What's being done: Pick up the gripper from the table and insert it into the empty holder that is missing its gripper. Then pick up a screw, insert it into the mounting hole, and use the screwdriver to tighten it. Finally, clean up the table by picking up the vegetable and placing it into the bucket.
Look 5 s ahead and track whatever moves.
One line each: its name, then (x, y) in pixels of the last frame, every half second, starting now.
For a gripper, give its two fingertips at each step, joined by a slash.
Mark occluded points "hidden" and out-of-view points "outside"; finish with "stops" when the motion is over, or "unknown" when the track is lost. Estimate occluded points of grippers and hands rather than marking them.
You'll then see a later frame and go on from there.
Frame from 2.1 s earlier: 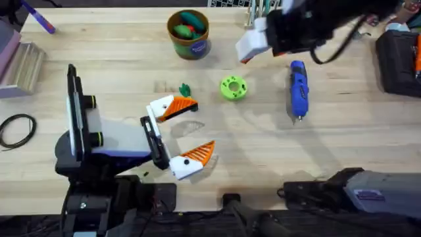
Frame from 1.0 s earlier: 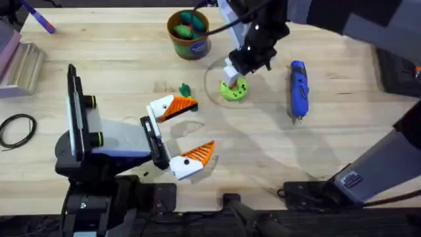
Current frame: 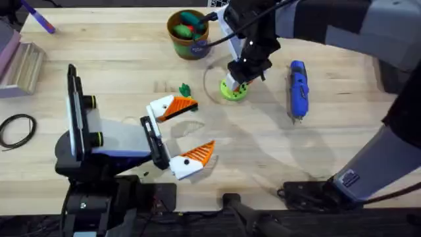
small black screw: (240, 89) (243, 83) (245, 77) (247, 72) (253, 66) hidden hidden hidden hidden hidden hidden
right gripper: (237, 91)/(241, 87) (240, 84)/(244, 81) (243, 78)/(246, 75) (246, 72)/(249, 70) (251, 66)/(254, 64) (207, 53)/(210, 51) (178, 76)/(180, 74) (164, 86)/(166, 83) (160, 93)/(161, 90) (161, 100)/(162, 97) (163, 104)/(164, 101)

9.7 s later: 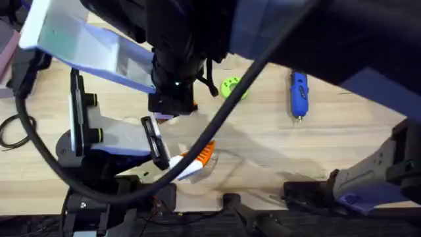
small black screw: hidden hidden hidden (165, 107) (165, 107) (165, 107) (165, 107) (171, 122) stops
left gripper: (197, 103)/(214, 141) (199, 105)/(215, 142) (199, 105)/(215, 142) (199, 105)/(215, 142) (199, 105)/(215, 142) (199, 105)/(215, 142) (198, 105)/(215, 142) (205, 118)/(208, 124) stops
right gripper: (164, 108)/(165, 105) (164, 117)/(167, 96) (167, 117)/(170, 87) (178, 109)/(190, 79) (216, 87)/(236, 69) (231, 69)/(256, 56) (233, 67)/(258, 55) (232, 67)/(257, 55) (244, 63)/(271, 53) (274, 60)/(309, 57) (280, 69)/(312, 72)

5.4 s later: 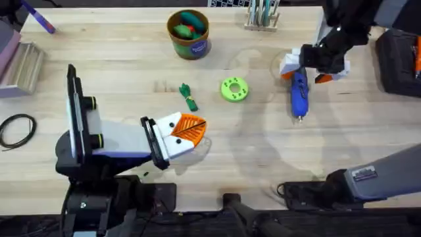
blue electric screwdriver: (299, 90) (299, 90) (299, 89) (305, 62) hidden hidden hidden hidden (139, 61) (139, 64) (139, 67)
right gripper: (284, 79)/(315, 82) (280, 82)/(311, 86) (284, 85)/(309, 88) (295, 56)/(316, 60) outside outside outside outside (130, 51)/(130, 82) (130, 53)/(131, 84) (131, 55)/(131, 86)

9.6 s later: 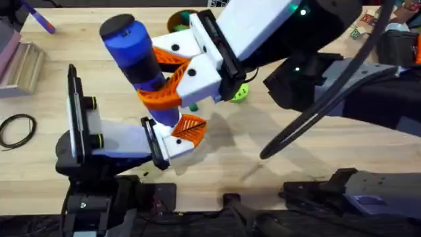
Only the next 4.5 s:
blue electric screwdriver: (143, 71) (143, 71) (142, 71) (141, 68) (141, 69) (141, 70) (141, 69) (148, 73) (149, 72) (128, 49)
right gripper: (136, 59)/(137, 90) (135, 59)/(136, 91) (135, 59)/(136, 91) (133, 56)/(134, 87) (134, 57)/(134, 88) (134, 57)/(134, 87) (134, 57)/(134, 86) (140, 60)/(141, 91) (141, 59)/(141, 89) (119, 36)/(117, 66)

